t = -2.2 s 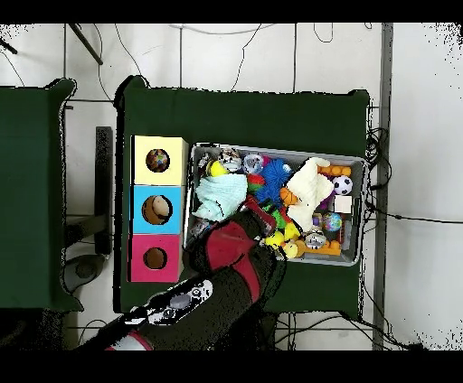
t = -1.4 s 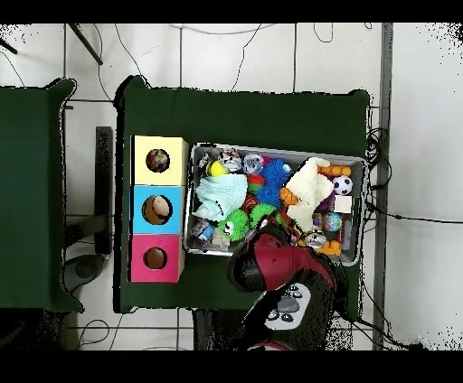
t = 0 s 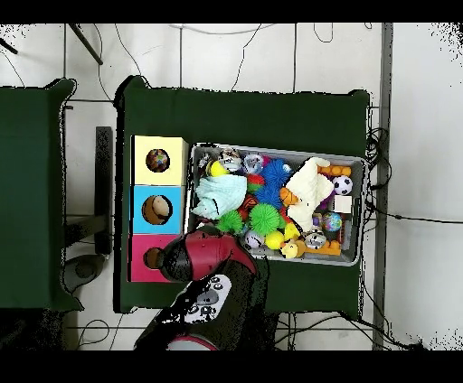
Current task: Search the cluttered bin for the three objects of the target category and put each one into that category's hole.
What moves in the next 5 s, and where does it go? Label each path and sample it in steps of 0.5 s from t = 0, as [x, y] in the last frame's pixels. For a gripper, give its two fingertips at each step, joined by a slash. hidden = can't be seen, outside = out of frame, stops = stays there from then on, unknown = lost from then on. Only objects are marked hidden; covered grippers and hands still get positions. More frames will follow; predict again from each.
green spiky ball with eyes: [229, 224] [227, 225] [233, 223] [235, 221] [235, 221] [235, 220] [236, 217] [240, 204] [253, 183] [266, 165] [271, 158]
gripper: [221, 224]/[233, 231] [218, 226]/[230, 233] [226, 225]/[237, 232] [228, 221]/[239, 228] [229, 221]/[240, 229] [233, 225]/[233, 225] [236, 221]/[236, 221] [241, 208]/[241, 208] [254, 191]/[254, 191] [268, 168]/[268, 168] [269, 165]/[269, 165]

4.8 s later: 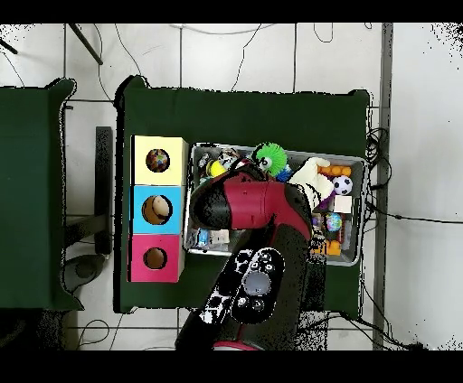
green spiky ball with eyes: [270, 159] [273, 158] [279, 184] [281, 205] [270, 208] [265, 206] [263, 199] [260, 186] [258, 185] stops
green spiky ball: hidden hidden hidden [260, 218] [253, 219] stops
light blue cloth: [221, 191] [221, 193] [221, 193] [221, 194] [221, 194] [221, 194] [221, 194] [219, 194] [212, 197] stops
gripper: [269, 166]/[270, 167] [272, 166]/[272, 166] [286, 197]/[286, 197] [278, 213]/[279, 213] [265, 214]/[267, 215] [255, 212]/[268, 215] [251, 206]/[265, 210] [223, 205]/[237, 209] [205, 210]/[219, 214] [212, 213]/[225, 217] [223, 210]/[223, 210]

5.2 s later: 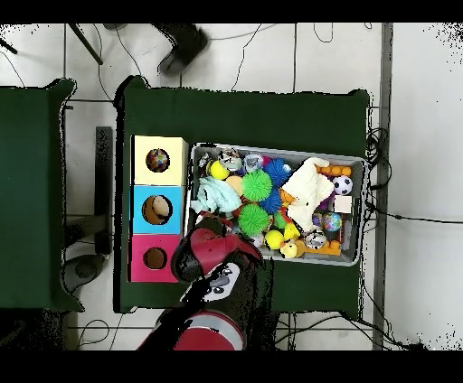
light blue cloth: [216, 196] [218, 196] [238, 194] hidden hidden hidden hidden hidden [206, 202] [193, 197] [196, 205]
gripper: [224, 211]/[224, 211] [228, 207]/[228, 207] [257, 204]/[257, 204] [271, 196]/[271, 196] [268, 179]/[268, 179] [262, 178]/[262, 178] [261, 184]/[261, 184] [240, 202]/[240, 202] [201, 211]/[201, 211] [194, 203]/[194, 203] [207, 219]/[207, 219]

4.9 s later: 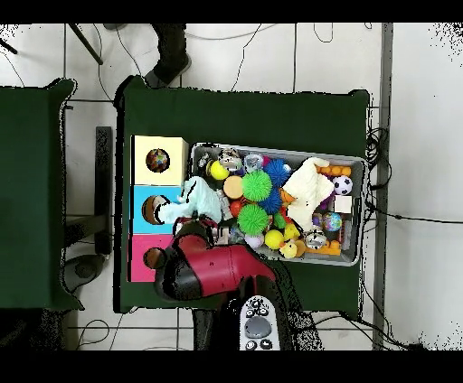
light blue cloth: [193, 203] [206, 210] [207, 216] [213, 215] stops
gripper: [201, 212]/[201, 212] [212, 232]/[213, 232] [207, 239]/[221, 241] [222, 237]/[236, 239] [247, 237]/[260, 242] [247, 242]/[261, 247] [242, 241]/[255, 245] [246, 245]/[258, 250] [248, 244]/[259, 249] stops

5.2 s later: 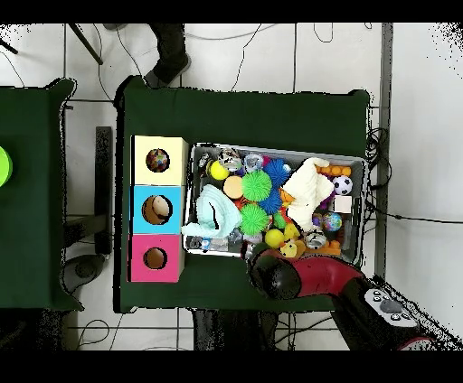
green spiky ball with eyes: [256, 185] [256, 185] [256, 185] [256, 185] [256, 185] [256, 185] [257, 186] [264, 190] stops
green spiky ball: [253, 218] [253, 218] [255, 214] [253, 218] [253, 218] [253, 218] [254, 220] [265, 224] [270, 224] [255, 219] [244, 214]
white golf ball: [254, 238] [252, 236] [260, 231] [254, 238] [254, 238] [254, 238] [255, 239] [257, 239] [257, 239] hidden hidden
gripper: [247, 243]/[259, 246] [250, 244]/[257, 245] [256, 238]/[263, 240] [272, 234]/[272, 234] [278, 216]/[278, 216] [275, 206]/[275, 206] [252, 211]/[265, 212] [277, 218]/[286, 222] [287, 227]/[297, 230] [263, 230]/[276, 231] [228, 222]/[241, 220]

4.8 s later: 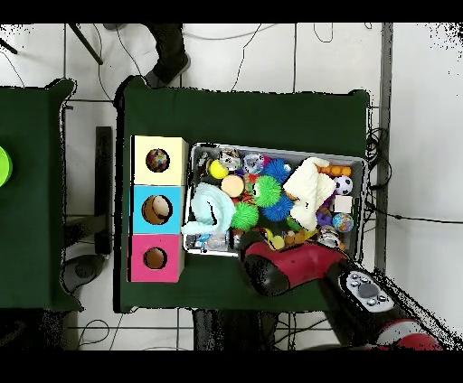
green spiky ball: [245, 215] [242, 212] [246, 213] [249, 215] [250, 215] [250, 216] [251, 216] [251, 217] [255, 219] stops
yellow ball: [275, 239] [277, 228] [280, 228] [280, 228] [280, 228] [280, 228] [280, 228] [282, 228] [289, 230] hidden hidden
yellow and brown plush toy: [294, 240] [298, 243] [298, 243] [298, 243] [298, 243] [298, 243] [298, 243] [300, 243] [305, 244] hidden hidden
gripper: [235, 225]/[248, 223] [233, 223]/[246, 222] [243, 224]/[256, 224] [256, 229]/[269, 229] [255, 229]/[268, 229] [263, 226]/[263, 226] [264, 226]/[264, 226] [268, 226]/[268, 226] [280, 235]/[280, 235] [280, 240]/[280, 240] [264, 223]/[264, 223]

